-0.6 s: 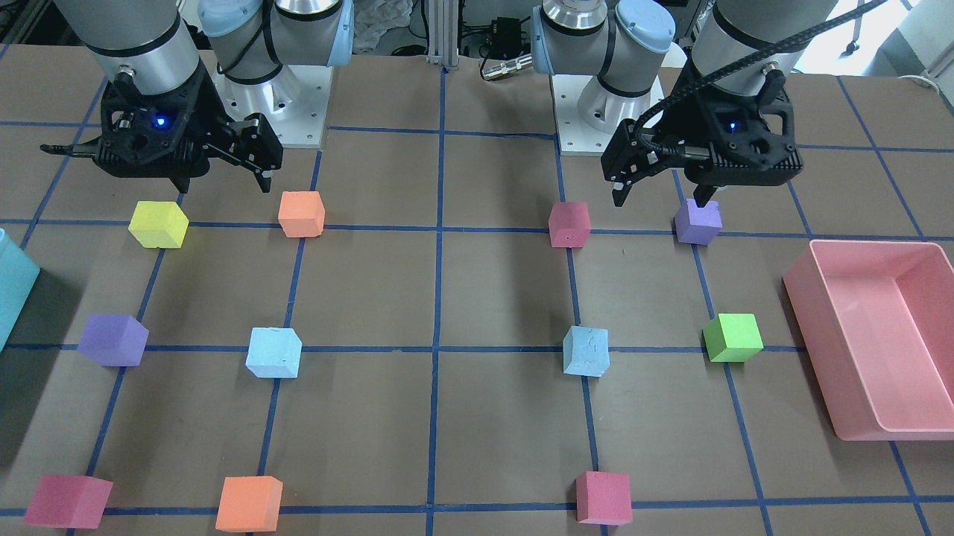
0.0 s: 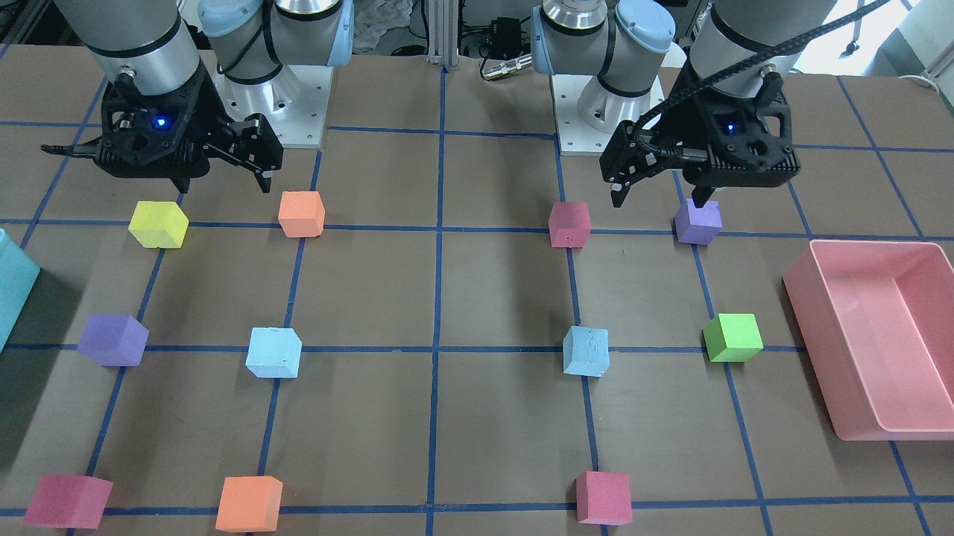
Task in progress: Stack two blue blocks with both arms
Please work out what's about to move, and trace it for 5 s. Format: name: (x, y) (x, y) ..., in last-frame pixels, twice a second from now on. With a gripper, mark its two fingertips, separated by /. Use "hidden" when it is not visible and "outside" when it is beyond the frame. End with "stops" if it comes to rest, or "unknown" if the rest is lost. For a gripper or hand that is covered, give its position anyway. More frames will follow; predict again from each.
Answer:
light blue block: (274, 353) (274, 353) (274, 353) (274, 353) (274, 353) (276, 353) (278, 354) (359, 331) (393, 321) (411, 317) (429, 312)
robot's left gripper: (692, 203)/(618, 202) (690, 202)/(616, 202) (689, 202)/(616, 202) (689, 202)/(616, 202) (682, 211)/(611, 211) (658, 288)/(595, 287) (631, 331)/(575, 329) (619, 343)/(566, 341) (610, 345)/(558, 342) (599, 350)/(568, 349) (602, 354)/(574, 352)
robot's right gripper: (266, 189)/(191, 189) (261, 197)/(188, 196) (267, 279)/(200, 279) (281, 334)/(219, 335) (302, 353)/(245, 355) (303, 350)/(248, 352) (295, 351)/(261, 352) (377, 324)/(343, 325) (432, 306)/(399, 306) (445, 307)/(413, 307) (452, 306)/(420, 307)

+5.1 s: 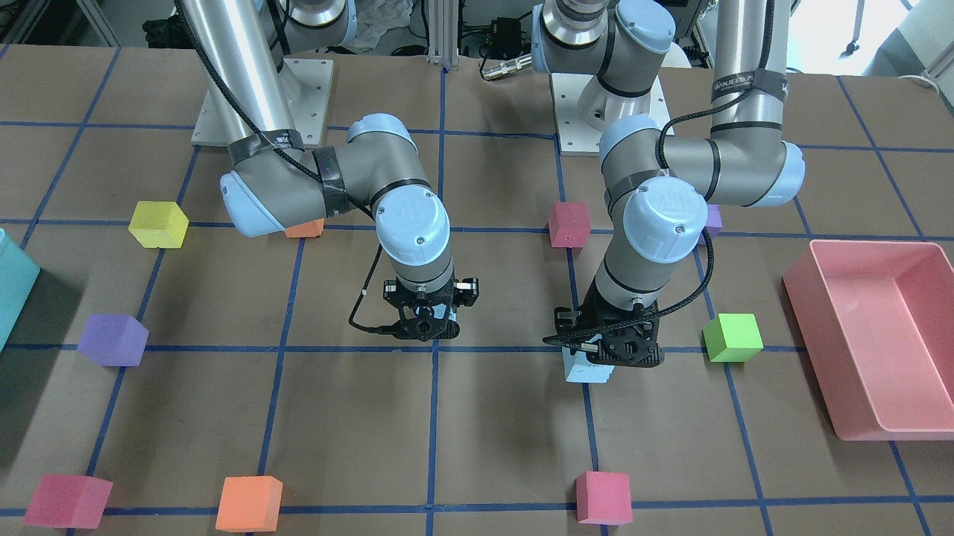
light blue block: (587, 357) (578, 348) (569, 339) (533, 323) (468, 299) (437, 290) stops
robot's left gripper: (602, 353)/(574, 351) (602, 348)/(574, 346) (595, 335)/(567, 334) (538, 314)/(509, 314) (464, 285)/(436, 285) (449, 283)/(422, 283) (453, 289)/(417, 289) (462, 288)/(404, 287) (541, 275)/(474, 271) (669, 240)/(596, 234) (693, 210)/(618, 205)
robot's right gripper: (452, 307)/(420, 307) (460, 306)/(411, 306) (446, 311)/(391, 310) (366, 301)/(304, 296) (289, 258)/(220, 249) (268, 227)/(195, 215) (273, 214)/(200, 203) (272, 210)/(199, 199) (275, 197)/(199, 192) (285, 190)/(210, 190) (268, 191)/(193, 189)

